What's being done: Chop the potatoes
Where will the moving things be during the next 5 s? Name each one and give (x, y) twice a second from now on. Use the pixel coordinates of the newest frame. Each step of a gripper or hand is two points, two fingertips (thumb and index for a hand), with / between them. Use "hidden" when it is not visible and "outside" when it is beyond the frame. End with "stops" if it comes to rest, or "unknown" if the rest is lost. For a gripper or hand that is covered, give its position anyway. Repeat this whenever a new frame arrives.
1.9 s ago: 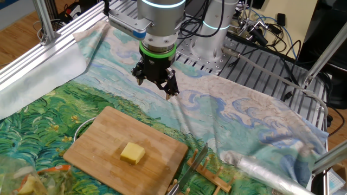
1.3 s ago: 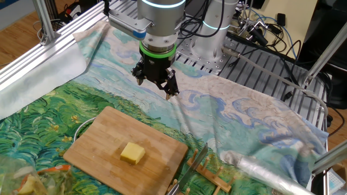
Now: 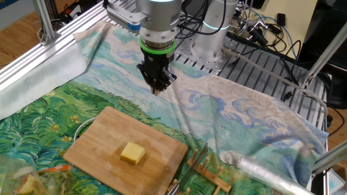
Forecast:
gripper: (158, 93)/(154, 90) (158, 91)/(158, 91) (158, 92)/(158, 92) (162, 103)/(162, 103) (160, 114)/(160, 114) (161, 123)/(161, 123) (164, 130)/(164, 130) (169, 136)/(169, 136) stops

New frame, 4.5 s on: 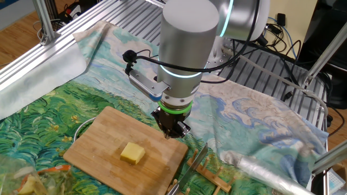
gripper: (169, 136)/(169, 136) (169, 136)/(169, 136) (170, 136)/(170, 136) (173, 142)/(173, 142) (178, 150)/(173, 146) (184, 159)/(175, 150) (191, 168)/(182, 158) (194, 174)/(185, 164) (193, 178)/(184, 169) (192, 182)/(183, 173) (192, 183)/(184, 174)

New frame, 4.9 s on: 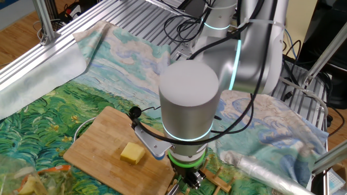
steel kitchen knife: (184, 178) (184, 178) (184, 178) (184, 179) (184, 181) (183, 182) (185, 184) (182, 180) (172, 173) (154, 168) (143, 166)
gripper: (192, 183)/(183, 174) (194, 183)/(185, 174) (195, 183)/(186, 174) (196, 184)/(188, 174) (195, 181)/(190, 177) (193, 180)/(193, 179) (196, 181)/(196, 181) (197, 173)/(197, 172) (192, 163)/(191, 162) (170, 157)/(170, 157) (150, 156)/(149, 156)

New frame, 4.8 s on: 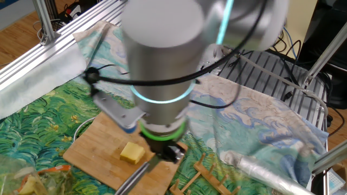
steel kitchen knife: (146, 167) (138, 165) (131, 163) (125, 162) (127, 159) (127, 161) (127, 161) (128, 162) (128, 163) (127, 161) (127, 157)
gripper: (164, 156)/(163, 156) (143, 156)/(143, 156) (132, 152)/(132, 152) (137, 151)/(136, 150) (139, 149)/(139, 149) (139, 151)/(138, 150) (139, 150)/(139, 150) (139, 151)/(139, 151) (139, 151)/(139, 151) (138, 148)/(138, 148) (139, 147)/(138, 147)

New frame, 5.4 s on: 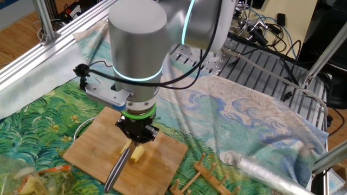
steel kitchen knife: (126, 155) (127, 158) (128, 159) (129, 160) (129, 160) (130, 161) (130, 162) (131, 163) (132, 163) stops
peeled yellow potato block: (133, 153) (133, 153) (129, 152) (123, 150) (118, 148) (113, 146) (107, 144) (102, 142) (97, 140) (92, 138) (87, 136)
wooden cutting board: (126, 155) (126, 155) (124, 155) (122, 154) (120, 154) (118, 154) (116, 153) (114, 153) (112, 153) (110, 152) (108, 152)
wooden peg rack: (202, 187) (202, 187) (201, 187) (199, 186) (197, 185) (195, 185) (193, 184) (192, 183) (190, 182) (188, 182) (187, 181)
painting-print tablecloth: (163, 130) (163, 130) (162, 130) (160, 130) (159, 129) (158, 129) (157, 129) (155, 129) (154, 128) stops
gripper: (138, 143)/(138, 143) (139, 147)/(139, 147) (140, 157)/(140, 157) (137, 156)/(136, 156) (127, 154)/(126, 154) (110, 149)/(110, 149) (99, 144)/(98, 144) (93, 142)/(93, 142) (95, 143)/(95, 142) (123, 146)/(122, 145) (153, 150)/(152, 150)

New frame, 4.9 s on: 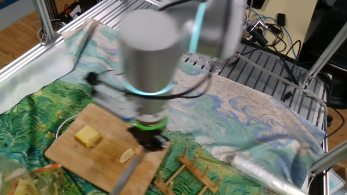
steel kitchen knife: (133, 165) (139, 164) (143, 164) (139, 164) (133, 164) (133, 162) (136, 162) (139, 161) (138, 157) (137, 154) (137, 150)
peeled yellow potato block: (87, 136) (87, 136) (87, 136) (87, 136) (87, 136) (87, 136) (88, 136) (89, 136) (97, 139) (102, 141) hidden
thin potato slice: (127, 155) (127, 155) (127, 155) (127, 155) (127, 155) (127, 155) (127, 155) (128, 156) (133, 157) (138, 157) (139, 157)
wooden cutting board: (108, 152) (108, 152) (108, 152) (108, 152) (108, 152) (108, 152) (108, 152) (110, 152) (115, 153) (119, 153) (120, 153)
wooden peg rack: (187, 181) (187, 181) (187, 181) (187, 181) (187, 181) (187, 181) (187, 181) (188, 181) (190, 183) (193, 183) (194, 183)
human hand: outside outside outside outside outside (65, 179)/(75, 159) (49, 160)/(55, 144) (44, 159)/(54, 135) (53, 154)/(60, 137) (53, 152)/(60, 133) (105, 148)/(112, 133)
gripper: (152, 150)/(151, 150) (158, 151)/(158, 151) (157, 151)/(157, 151) (153, 150)/(153, 150) (147, 150)/(147, 150) (147, 147)/(146, 147) (146, 148)/(146, 147) (147, 148)/(147, 148) (146, 144)/(146, 144) (146, 142)/(145, 142) (146, 138)/(145, 138)

